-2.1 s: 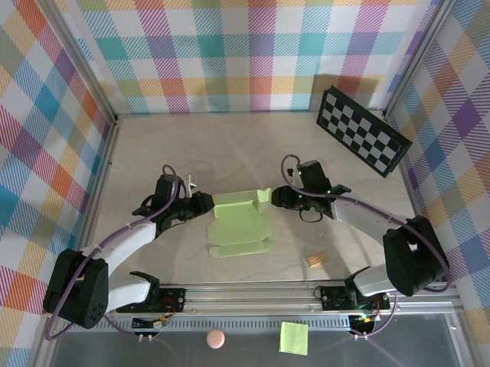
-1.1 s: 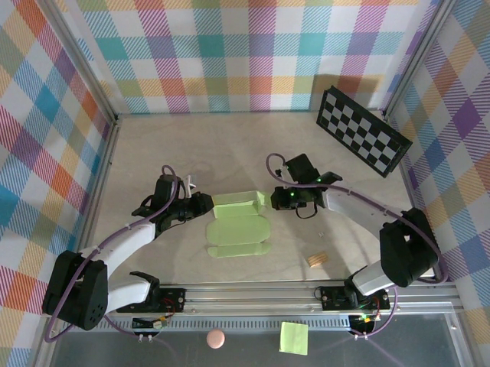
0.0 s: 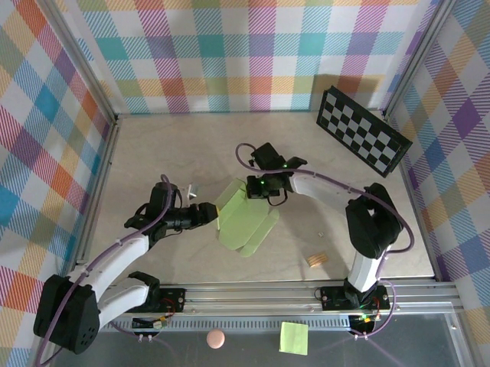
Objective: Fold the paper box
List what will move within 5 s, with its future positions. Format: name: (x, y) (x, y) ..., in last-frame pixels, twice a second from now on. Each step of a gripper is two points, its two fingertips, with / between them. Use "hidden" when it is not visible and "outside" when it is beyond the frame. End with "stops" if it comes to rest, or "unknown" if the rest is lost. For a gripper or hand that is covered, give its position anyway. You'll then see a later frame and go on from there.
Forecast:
light green paper box: (245, 216) (243, 214) (240, 214) (238, 217) (238, 220) (243, 222) (247, 225) (249, 229) (249, 232) (251, 238) (251, 239)
robot's left gripper: (210, 216)/(219, 213) (216, 223)/(227, 219) (206, 222)/(220, 219) (195, 219)/(212, 218) (210, 211)/(220, 210) (216, 210)/(223, 208) (219, 204)/(225, 201) (222, 203)/(228, 200) (224, 204)/(230, 202) (233, 206)/(239, 205) (233, 206)/(239, 205)
robot's right gripper: (250, 194)/(251, 194) (240, 193)/(241, 192) (240, 194)/(240, 194) (240, 194)/(241, 194) (237, 197)/(238, 197) (236, 204)/(236, 203) (241, 205)/(242, 204) (240, 206)/(241, 206) (243, 211)/(244, 211) (241, 210)/(251, 206) (255, 209)/(262, 203)

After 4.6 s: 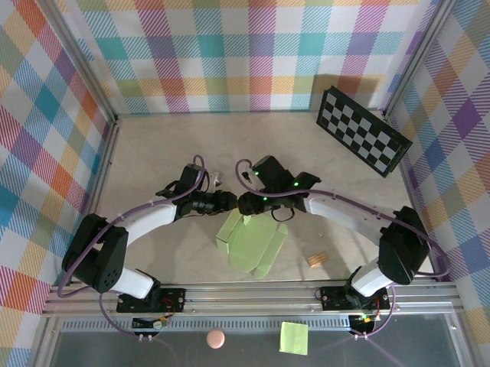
light green paper box: (251, 239) (251, 239) (255, 237) (259, 234) (262, 233) (265, 231) (266, 232) (261, 236) (246, 244) (254, 240) (244, 240)
robot's right gripper: (242, 207)/(252, 203) (253, 212)/(259, 205) (251, 222)/(254, 214) (250, 216)/(252, 209) (254, 215)/(257, 208) (254, 211)/(256, 201) (251, 216)/(251, 205) (252, 221)/(252, 212) (249, 220)/(250, 213) (246, 216)/(247, 213) (242, 210)/(242, 209)

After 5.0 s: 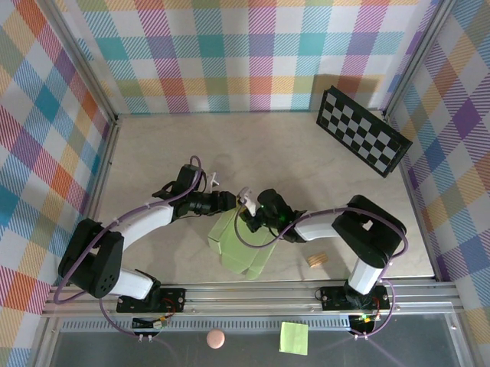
light green paper box: (243, 240) (238, 240) (239, 241) (241, 242) (241, 243) (242, 243) (243, 243) (245, 242) (240, 230) (238, 216) (243, 211)
robot's left gripper: (229, 207)/(238, 205) (228, 205)/(237, 203) (226, 212)/(236, 210) (222, 204)/(234, 202) (228, 201)/(247, 204) (235, 207)/(252, 213) (237, 210)/(250, 215) (237, 209)/(246, 213) (229, 196)/(239, 199) (215, 188)/(225, 187) (217, 185)/(227, 185)
robot's right gripper: (242, 210)/(243, 209) (244, 208)/(245, 208) (243, 216)/(248, 213) (246, 216)/(253, 210) (265, 208)/(275, 202) (275, 213)/(285, 207) (278, 213)/(289, 207) (279, 214)/(290, 209) (273, 214)/(288, 208) (266, 218)/(278, 212) (264, 219)/(268, 216)

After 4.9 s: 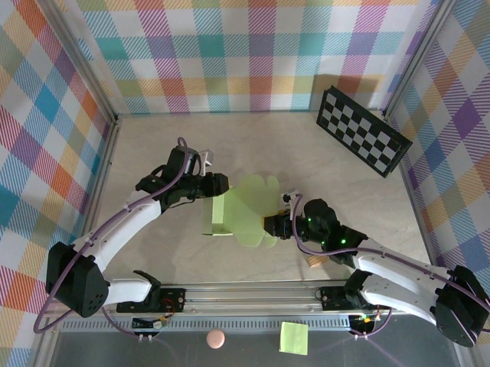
light green paper box: (243, 211) (243, 209) (243, 209) (252, 208) (253, 220) (247, 221) stops
robot's left gripper: (218, 185)/(227, 184) (217, 185)/(226, 185) (218, 189)/(228, 189) (196, 189)/(212, 189) (196, 197)/(210, 198) (198, 198)/(211, 201) (205, 196)/(217, 200) (203, 199)/(216, 205) (207, 204)/(220, 211) (213, 205)/(223, 211) (217, 206)/(221, 210)
robot's right gripper: (262, 219)/(268, 216) (267, 213)/(267, 213) (267, 213)/(268, 213) (268, 206)/(268, 206) (266, 205)/(266, 204) (256, 203)/(255, 200) (262, 199)/(267, 183) (277, 210)/(290, 197) (276, 218)/(288, 207) (271, 211)/(280, 203) (273, 208)/(276, 205)

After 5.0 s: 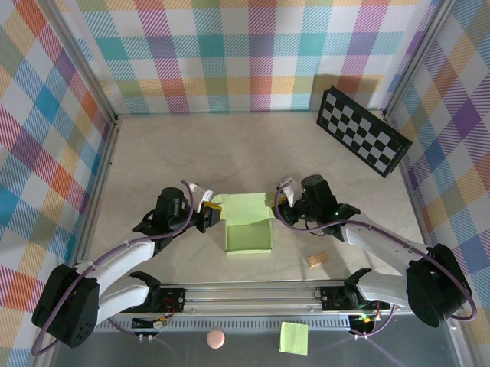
light green paper box: (247, 222) (247, 217) (244, 196) (243, 176) (246, 171) (246, 174) (244, 179) (243, 185) (243, 189) stops
robot's left gripper: (217, 206)/(221, 210) (219, 204)/(220, 205) (220, 187)/(221, 187) (223, 166)/(226, 166) (226, 162)/(229, 163) (225, 166)/(228, 167) (224, 172)/(228, 172) (224, 179)/(227, 180) (221, 187)/(225, 189) (213, 188)/(221, 190) (215, 170)/(225, 170)
robot's right gripper: (273, 208)/(276, 205) (273, 206)/(274, 206) (269, 184)/(269, 183) (266, 166)/(266, 166) (266, 158)/(266, 158) (266, 163)/(266, 163) (266, 169)/(266, 169) (266, 175)/(266, 175) (265, 179)/(266, 179) (266, 181)/(266, 181) (266, 183)/(266, 183)

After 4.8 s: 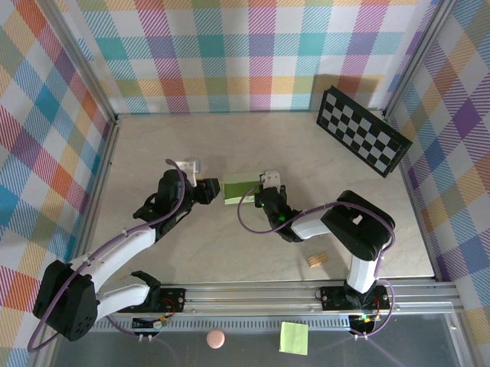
light green paper box: (243, 189) (242, 189) (242, 189) (242, 190) (241, 192) (241, 192) (242, 192) (242, 193) (242, 208) (243, 224) (243, 233)
robot's left gripper: (206, 180)/(217, 181) (229, 170)/(238, 170) (233, 182)/(241, 181) (232, 192)/(240, 191) (231, 196)/(240, 195) (223, 185)/(233, 184) (217, 194)/(227, 191) (221, 200)/(229, 198) (224, 202)/(230, 201) (223, 230)/(230, 229) (215, 235)/(227, 234)
robot's right gripper: (266, 182)/(266, 182) (265, 184)/(266, 184) (263, 191)/(267, 190) (270, 199)/(277, 197) (275, 201)/(284, 198) (266, 187)/(276, 185) (256, 189)/(265, 188) (256, 189)/(265, 188) (260, 194)/(265, 194) (262, 218)/(267, 217) (263, 225)/(271, 224)

